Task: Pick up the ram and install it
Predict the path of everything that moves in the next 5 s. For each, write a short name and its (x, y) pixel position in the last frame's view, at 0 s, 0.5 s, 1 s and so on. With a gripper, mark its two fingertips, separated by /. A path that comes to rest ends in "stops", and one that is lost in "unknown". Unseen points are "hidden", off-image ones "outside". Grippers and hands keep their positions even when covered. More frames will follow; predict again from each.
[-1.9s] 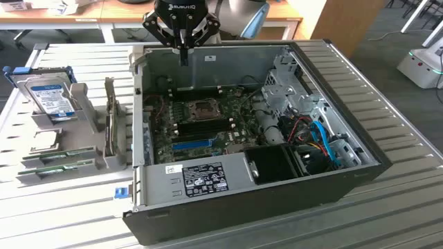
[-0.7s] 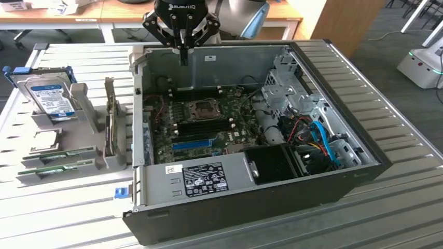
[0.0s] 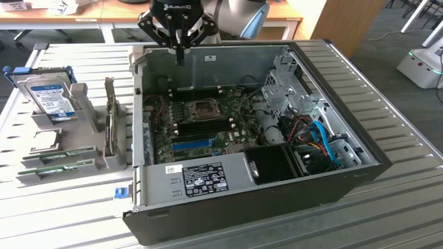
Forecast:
black Robotiq gripper: (179, 65)/(183, 65) (173, 65)/(178, 65) (169, 66)/(173, 66) (165, 66)/(170, 66) (162, 66)/(166, 66) (156, 67)/(161, 67) (151, 67)/(155, 67) (145, 68)/(149, 68) (139, 68)/(144, 68) (133, 68)/(138, 68) (127, 69)/(132, 69)

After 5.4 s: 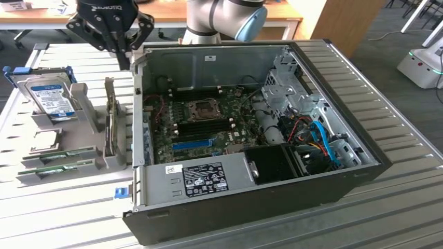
black Robotiq gripper: (123, 69)/(127, 69) (115, 70)/(120, 70) (108, 70)/(113, 70) (102, 71)/(107, 71) (93, 72)/(99, 71) (85, 72)/(91, 72) (77, 73)/(82, 73) (69, 74)/(74, 73) (60, 74)/(65, 74) (51, 75)/(57, 75) (42, 76)/(48, 75)

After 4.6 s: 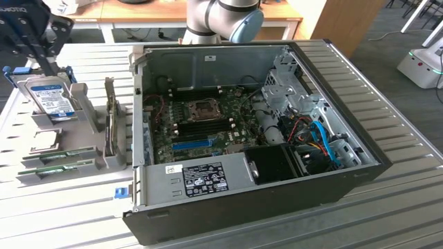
black Robotiq gripper: (49, 75)/(55, 75) (40, 76)/(46, 76) (31, 77)/(37, 76) (22, 77)/(28, 77) (17, 78)/(23, 77) (17, 78)/(23, 77) (17, 79)/(23, 78) (17, 80)/(24, 80) stops

